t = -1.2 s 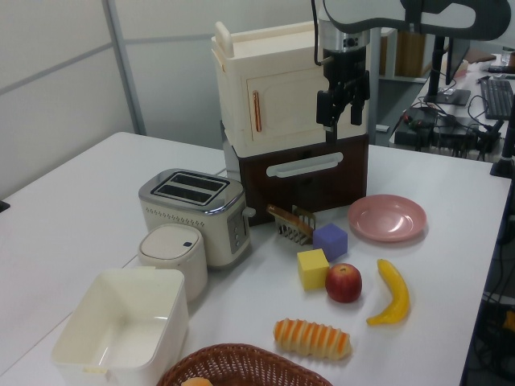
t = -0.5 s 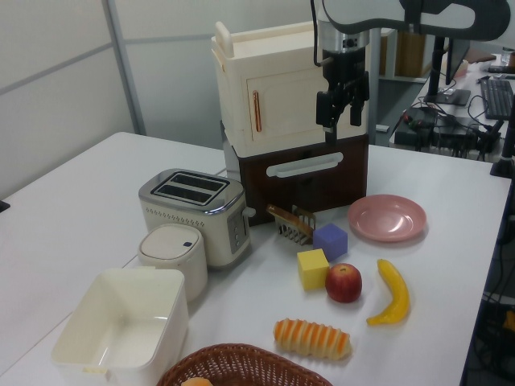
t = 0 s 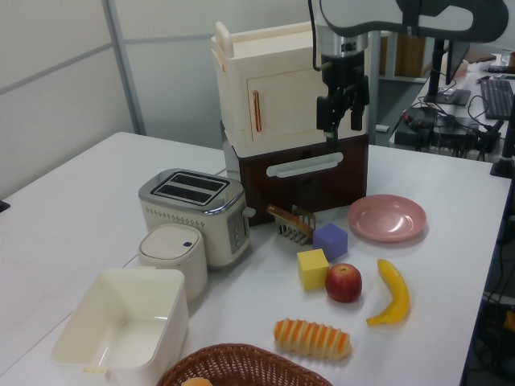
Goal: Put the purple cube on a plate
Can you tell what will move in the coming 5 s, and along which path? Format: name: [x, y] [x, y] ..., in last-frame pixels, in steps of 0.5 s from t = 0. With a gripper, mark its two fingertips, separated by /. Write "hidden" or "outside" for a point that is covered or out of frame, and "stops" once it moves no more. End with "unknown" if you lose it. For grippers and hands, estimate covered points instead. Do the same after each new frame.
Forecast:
purple cube: [330, 242] [330, 242] [330, 242] [330, 242] [330, 242] [330, 242] [330, 242] [332, 238] [346, 215] [371, 196] [383, 196]
gripper: [356, 131]/[333, 148] [350, 167]/[322, 182] [349, 190]/[317, 201] [354, 205]/[325, 221] [350, 216]/[322, 233] [339, 224]/[312, 241] [342, 229]/[316, 245] [338, 234]/[322, 245] [357, 203]/[339, 212] [384, 189]/[365, 197] [396, 188]/[377, 196]

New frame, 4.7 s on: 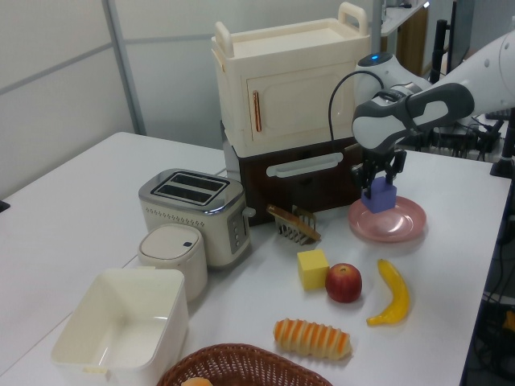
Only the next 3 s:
purple cube: [378, 195] [385, 196] [386, 214] stops
gripper: [390, 188]/[370, 196] [396, 189]/[377, 197] [402, 187]/[372, 199] [395, 185]/[365, 198] [331, 149]/[300, 165] [313, 151]/[282, 168] [316, 157]/[288, 174]

